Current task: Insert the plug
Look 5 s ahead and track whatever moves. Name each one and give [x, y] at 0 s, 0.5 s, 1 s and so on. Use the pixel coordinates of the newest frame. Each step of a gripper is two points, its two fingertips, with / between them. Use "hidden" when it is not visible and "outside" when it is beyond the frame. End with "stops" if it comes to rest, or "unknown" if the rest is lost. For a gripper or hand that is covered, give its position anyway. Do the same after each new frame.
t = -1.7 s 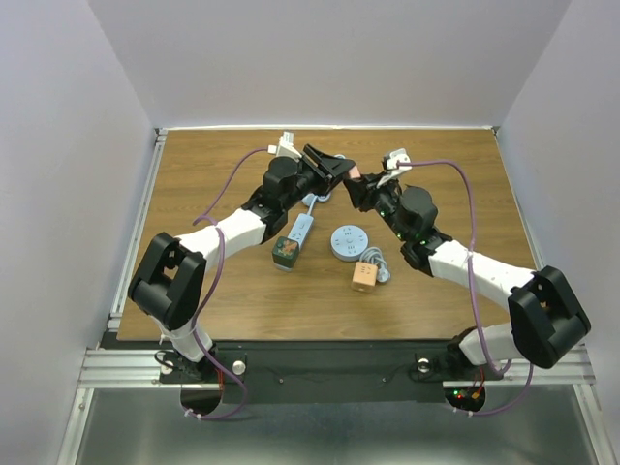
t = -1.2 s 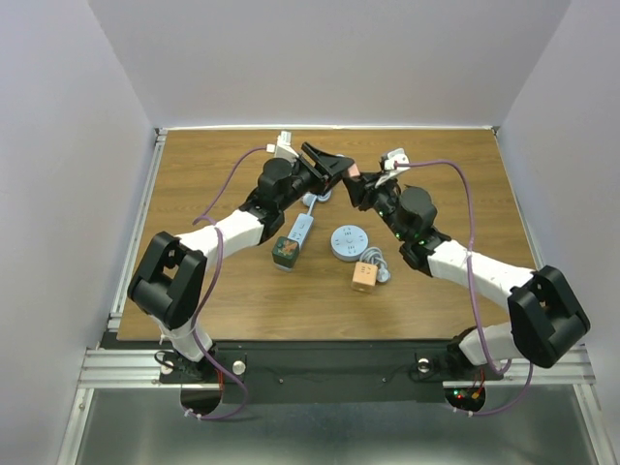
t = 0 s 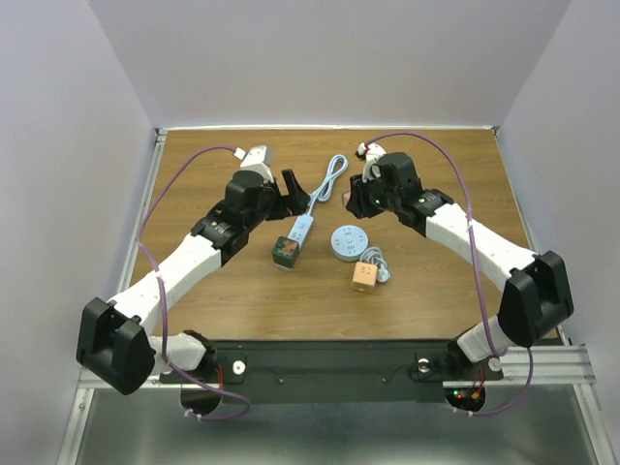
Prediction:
small pink plug: [348, 200] [349, 205] [347, 210] [346, 216] [353, 233] [357, 242] [366, 238] [375, 223] [378, 228] [375, 231] [372, 233]
dark green cube adapter: [286, 251] [286, 251] [286, 251] [286, 251] hidden hidden [284, 235] [283, 232] hidden hidden hidden
long blue power strip: [294, 241] [294, 241] [296, 241] [297, 241] [302, 239] [301, 231] [294, 225] stops
robot's left gripper: [279, 199]/[308, 196] [271, 237]/[303, 238] [277, 251]/[299, 253] [281, 249]/[302, 255] [285, 246]/[306, 254] [283, 236]/[304, 241] [270, 214]/[302, 218] [314, 223]/[339, 230] [325, 252]/[348, 259] [321, 245]/[346, 250] [321, 242]/[344, 247]
robot's right gripper: [345, 206]/[353, 202] [347, 211]/[355, 207] [348, 221]/[356, 218] [347, 222]/[354, 218] [352, 236]/[360, 233] [354, 245]/[362, 243] [359, 240]/[367, 237] [369, 229]/[377, 226] [370, 237]/[379, 235] [368, 232]/[376, 229] [363, 241]/[371, 239]

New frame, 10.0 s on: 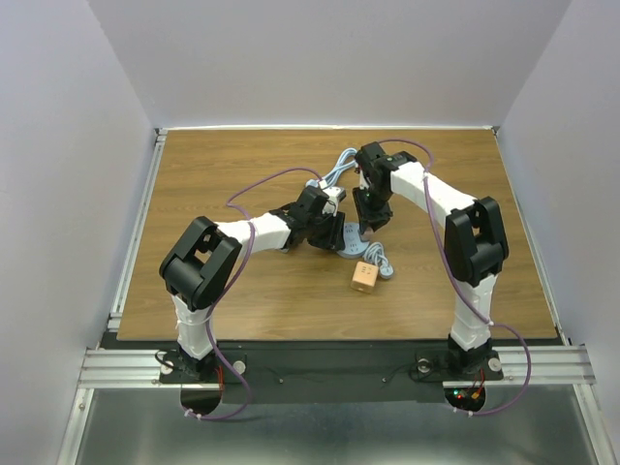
orange cube adapter: [364, 277] [364, 277] [364, 277] [364, 277] [364, 277] hidden hidden hidden [349, 250] stops
robot's left gripper: [333, 244]/[345, 248] [333, 244]/[344, 248] [332, 243]/[343, 246] [329, 214]/[345, 219] [337, 257]/[361, 270] [349, 268]/[375, 280] [346, 274]/[365, 286] [339, 275]/[354, 292] [333, 252]/[347, 272] [330, 257]/[341, 278] [333, 252]/[344, 274]
robot's right gripper: [364, 233]/[373, 232] [363, 235]/[372, 233] [355, 237]/[378, 232] [360, 207]/[392, 200] [392, 190]/[428, 191] [397, 188]/[432, 192] [395, 186]/[430, 190] [391, 199]/[426, 194] [354, 217]/[368, 186] [356, 249]/[345, 214] [352, 258]/[340, 226]

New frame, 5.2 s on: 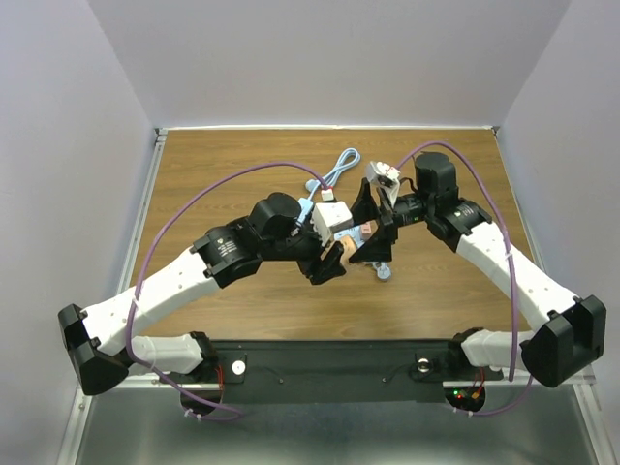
orange cube adapter: [345, 250] [340, 244] [334, 231] [330, 194] [329, 185] [329, 191] [330, 196] [331, 199] [332, 203] [334, 207] [335, 210]
robot's left gripper: [334, 249]/[345, 271] [331, 245]/[342, 267] [316, 222]/[334, 247] [299, 210]/[321, 235] [307, 184]/[328, 212] [317, 177]/[335, 209] [329, 185]/[340, 217] [332, 191]/[340, 217] [329, 197]/[339, 219] [328, 211]/[341, 229] [328, 212]/[342, 231]
robot's right gripper: [348, 259]/[337, 229] [344, 258]/[337, 237] [335, 241]/[333, 220] [327, 211]/[334, 194] [330, 188]/[334, 166] [333, 200]/[332, 177] [335, 204]/[333, 181] [336, 205]/[334, 182] [336, 206]/[343, 185] [340, 189]/[360, 171] [332, 212]/[346, 199]

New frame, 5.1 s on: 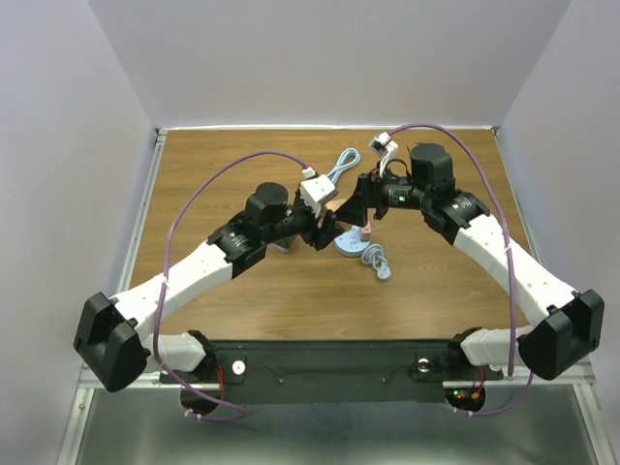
orange cube adapter: [335, 211] hidden hidden [345, 203] [343, 192] [342, 174] [343, 176] [343, 179] [344, 180] [345, 183] [352, 223]
robot's left gripper: [329, 210]/[344, 229] [329, 215]/[344, 234] [323, 218]/[338, 236] [321, 192]/[343, 216] [325, 191]/[345, 219] [323, 170]/[345, 199] [335, 165]/[356, 193] [351, 160]/[367, 185] [354, 164]/[371, 193] [356, 169]/[370, 196] [361, 216]/[365, 238]
robot's right gripper: [331, 215]/[345, 203] [332, 222]/[345, 213] [329, 227]/[340, 220] [342, 206]/[353, 204] [346, 187]/[355, 189] [349, 170]/[354, 172] [354, 170]/[354, 172] [356, 176]/[355, 178] [357, 174]/[356, 176] [357, 178]/[356, 180] [354, 197]/[363, 186]

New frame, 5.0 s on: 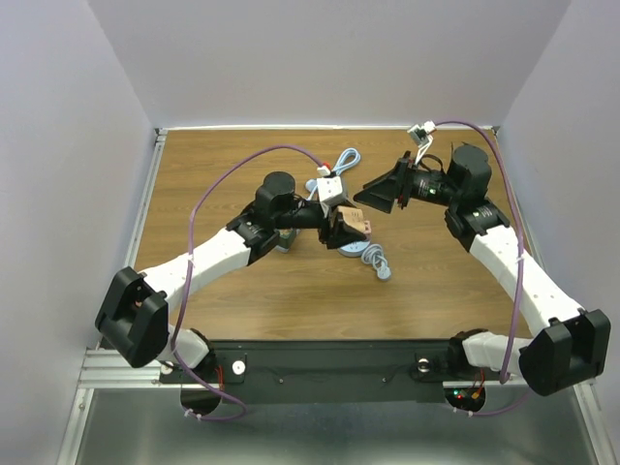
orange cube adapter: [353, 222] [347, 232] [344, 231] hidden hidden hidden hidden hidden hidden [339, 229] [316, 267]
robot's left gripper: [361, 214]/[366, 236] [356, 227]/[360, 248] [348, 221]/[357, 239] [343, 231]/[353, 247] [351, 234]/[360, 251] [350, 237]/[359, 255] [344, 237]/[354, 255] [340, 233]/[352, 249] [337, 223]/[354, 245] [331, 216]/[348, 239] [323, 217]/[342, 236]
robot's right gripper: [354, 196]/[362, 187] [358, 200]/[371, 186] [351, 221]/[364, 216] [347, 228]/[361, 227] [343, 229]/[355, 229] [341, 239]/[351, 239] [337, 241]/[344, 240] [334, 236]/[341, 235] [339, 232]/[346, 233] [347, 230]/[353, 232] [351, 231]/[351, 231]

